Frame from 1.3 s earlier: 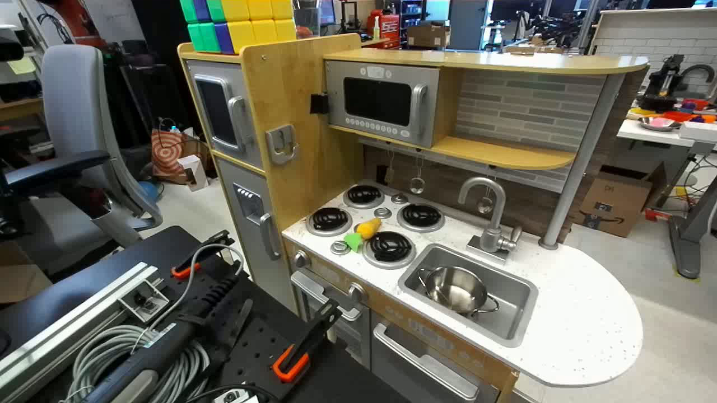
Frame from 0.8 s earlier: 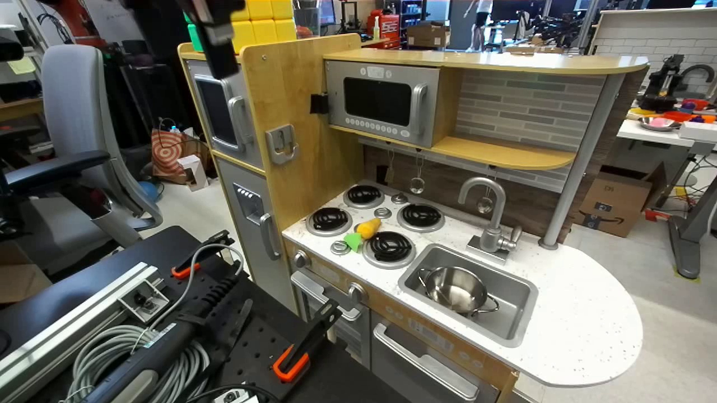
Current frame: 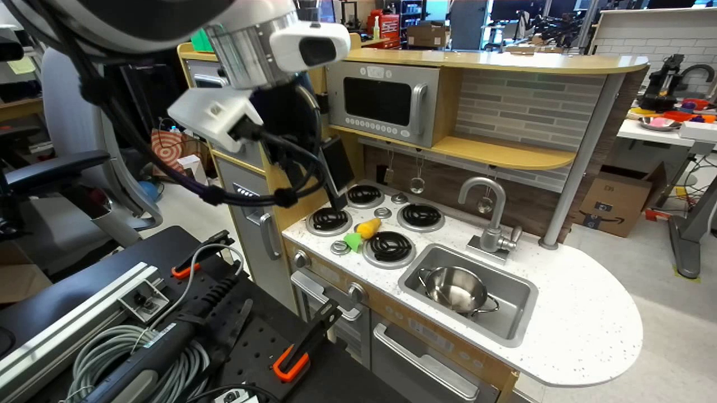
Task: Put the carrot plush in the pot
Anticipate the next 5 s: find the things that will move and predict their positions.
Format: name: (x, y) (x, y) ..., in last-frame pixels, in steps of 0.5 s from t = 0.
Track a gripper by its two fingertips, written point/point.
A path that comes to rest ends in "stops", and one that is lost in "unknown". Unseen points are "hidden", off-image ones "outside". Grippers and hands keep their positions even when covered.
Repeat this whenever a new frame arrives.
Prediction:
orange carrot plush with green leaves: (363, 233) (363, 233) (363, 233) (363, 233) (363, 233) (363, 233) (366, 232) (371, 230) (382, 233) (412, 249) (442, 265)
gripper: (339, 205)/(302, 187) (346, 219)/(310, 198) (353, 239)/(323, 216) (372, 259)/(352, 237) (382, 247)/(368, 227) (392, 226)/(379, 208) (382, 231)/(371, 213) (379, 226)/(375, 218) (409, 235)/(408, 233) (464, 271)/(463, 268) (480, 290)/(479, 287)

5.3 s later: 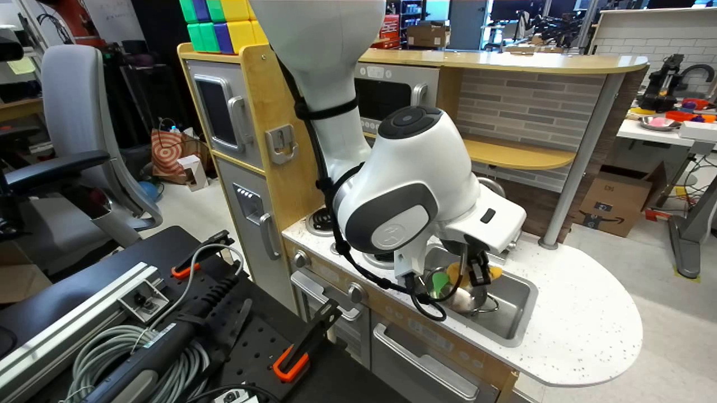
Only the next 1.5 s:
orange carrot plush with green leaves: (462, 275) (452, 265) (446, 283) (450, 293)
gripper: (485, 276)/(484, 273) (473, 263)/(473, 260) (470, 265)/(466, 251) (450, 248)/(441, 216)

